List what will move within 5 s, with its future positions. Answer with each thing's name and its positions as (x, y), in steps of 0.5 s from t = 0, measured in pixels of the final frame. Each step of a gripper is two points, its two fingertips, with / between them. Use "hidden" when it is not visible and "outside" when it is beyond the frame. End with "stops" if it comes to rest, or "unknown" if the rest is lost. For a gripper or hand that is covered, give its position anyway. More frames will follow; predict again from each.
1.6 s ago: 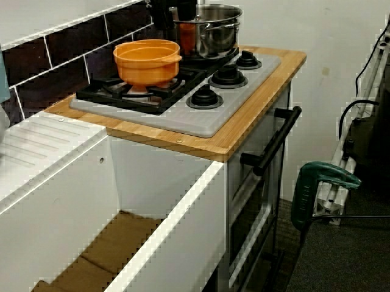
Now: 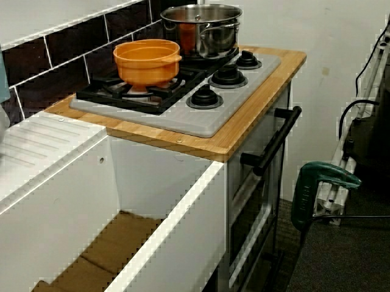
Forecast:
orange pot: (147, 63) (147, 63) (147, 63) (147, 63) (147, 63) (147, 63) (147, 63) (147, 63) (147, 63) (152, 62) (156, 61)
black robot gripper: outside outside (116, 14)/(143, 7) (115, 32)/(141, 24) (113, 51)/(139, 42) (112, 66)/(137, 56) (116, 70)/(137, 60) (119, 74)/(138, 64) (122, 77)/(138, 68) (130, 75)/(142, 67) (138, 73)/(145, 66)

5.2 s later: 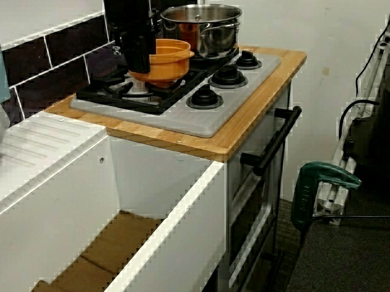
black robot gripper: (141, 72)/(147, 66) (147, 75)/(151, 68) (153, 76)/(156, 68) (155, 74)/(158, 61) (153, 72)/(158, 53) (146, 74)/(156, 55) (139, 76)/(154, 58) (132, 78)/(152, 60) (135, 76)/(151, 62) (141, 74)/(151, 64) (147, 71)/(152, 64)

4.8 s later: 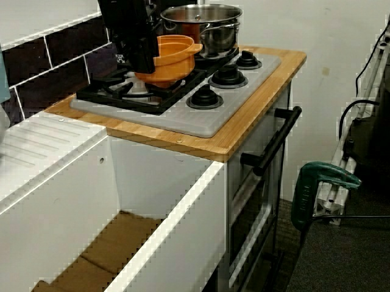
orange pot: (163, 59) (159, 54) (156, 51) (153, 50) (151, 55) (149, 60) stops
black robot gripper: (145, 72)/(151, 66) (150, 68)/(154, 61) (152, 64)/(155, 57) (153, 63)/(154, 55) (151, 64)/(153, 56) (149, 63)/(151, 54) (145, 55)/(148, 42) (140, 47)/(144, 29) (138, 30)/(147, 16) (134, 28)/(148, 17) (130, 39)/(148, 26)

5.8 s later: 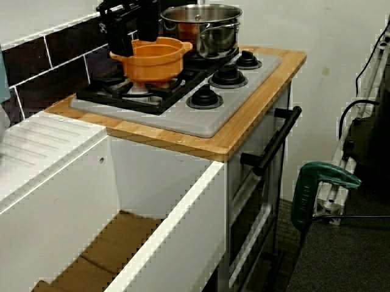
orange pot: (151, 60) (153, 60) (155, 61) (153, 45) (149, 19) hidden hidden hidden hidden hidden hidden
black robot gripper: (124, 56)/(148, 41) (130, 66)/(147, 54) (135, 76)/(145, 68) (135, 64)/(142, 58) (130, 39)/(138, 32) outside outside outside outside outside outside

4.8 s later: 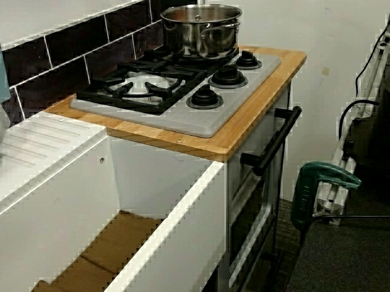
orange pot: hidden hidden (138, 1) (140, 3) (143, 6) (146, 9) (145, 14) (142, 19) (140, 17) (140, 3) (133, 1)
black robot gripper: outside outside (107, 4)/(115, 0) (108, 4)/(117, 0) (111, 3)/(119, 0) (114, 3)/(122, 0) (113, 6)/(121, 3) (111, 9)/(120, 6) (110, 11)/(119, 8) outside outside

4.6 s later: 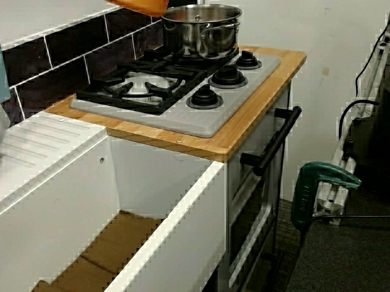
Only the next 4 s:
orange pot: (140, 1) (132, 1) (133, 12) (148, 35) (156, 42) (157, 49) (158, 55) (158, 57) (159, 60)
black robot gripper: outside outside (103, 22)/(113, 17) (120, 48)/(129, 43) (130, 55)/(138, 49) (131, 63)/(140, 56) (131, 67)/(142, 60) (126, 66)/(144, 57) (122, 65)/(147, 54)

